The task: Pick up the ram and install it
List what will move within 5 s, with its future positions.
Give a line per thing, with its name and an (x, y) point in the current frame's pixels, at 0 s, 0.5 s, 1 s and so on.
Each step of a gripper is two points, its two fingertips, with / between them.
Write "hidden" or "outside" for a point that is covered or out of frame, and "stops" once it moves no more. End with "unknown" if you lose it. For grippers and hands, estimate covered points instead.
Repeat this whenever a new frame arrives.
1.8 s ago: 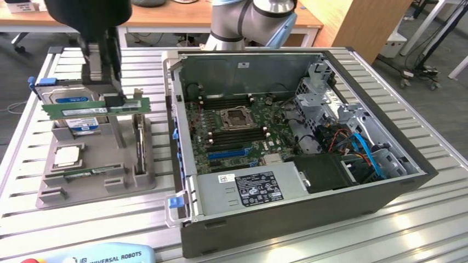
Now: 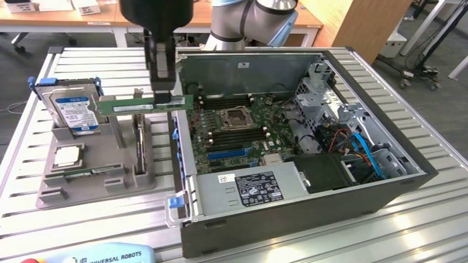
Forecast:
green RAM stick: (146, 105) (157, 104) (169, 103) (180, 102) (190, 102) (201, 101) (212, 101) (223, 100) (234, 99) (243, 99) (251, 98)
gripper: (160, 100)/(160, 101) (173, 99)/(173, 100) (184, 98)/(184, 99) (195, 98)/(195, 98) (205, 97)/(205, 98) (215, 96)/(215, 97) (226, 96)/(226, 96) (237, 95)/(237, 96) (247, 94)/(247, 95) (257, 94)/(257, 94) (265, 93)/(266, 94)

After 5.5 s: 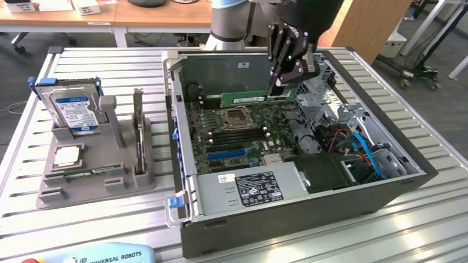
green RAM stick: (258, 98) (261, 98) (264, 97) (266, 97) (268, 96) (266, 92) (264, 88) (262, 85) (260, 81) (257, 77) (255, 73)
gripper: (272, 93)/(272, 93) (278, 92)/(278, 93) (283, 92)/(283, 93) (283, 92)/(283, 93) (282, 91)/(283, 92) (281, 89)/(282, 90) (279, 85)/(279, 86) (276, 80)/(276, 81) (273, 75)/(273, 76) (271, 71)/(271, 72) (269, 68)/(269, 69)

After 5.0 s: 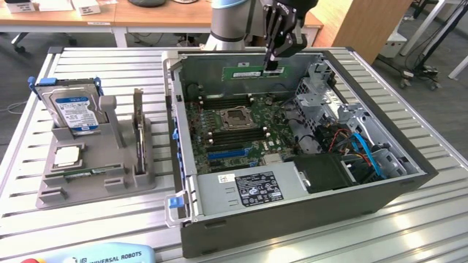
green RAM stick: (255, 73) (255, 73) (254, 74) (254, 74) (254, 75) (253, 77) (252, 80) (251, 82) (251, 85) (251, 88) (251, 90)
gripper: (269, 68)/(269, 69) (268, 66)/(268, 67) (267, 66)/(268, 66) (267, 67)/(267, 67) (266, 69)/(267, 70) (266, 72)/(266, 72) (265, 75)/(265, 75) (264, 77)/(265, 77) (264, 79)/(264, 80) (263, 82)/(263, 82) (262, 84)/(263, 84)

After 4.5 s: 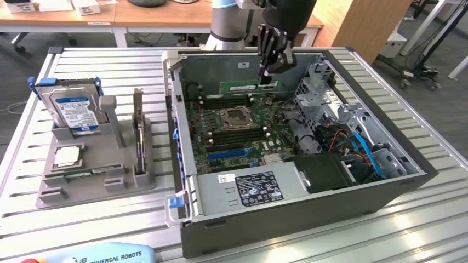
green RAM stick: (251, 88) (251, 90) (250, 91) (250, 93) (249, 94) (249, 94) (249, 95) stops
gripper: (263, 82)/(263, 82) (262, 84)/(263, 84) (262, 86)/(262, 87) (261, 88)/(262, 88) (261, 89)/(261, 89) stops

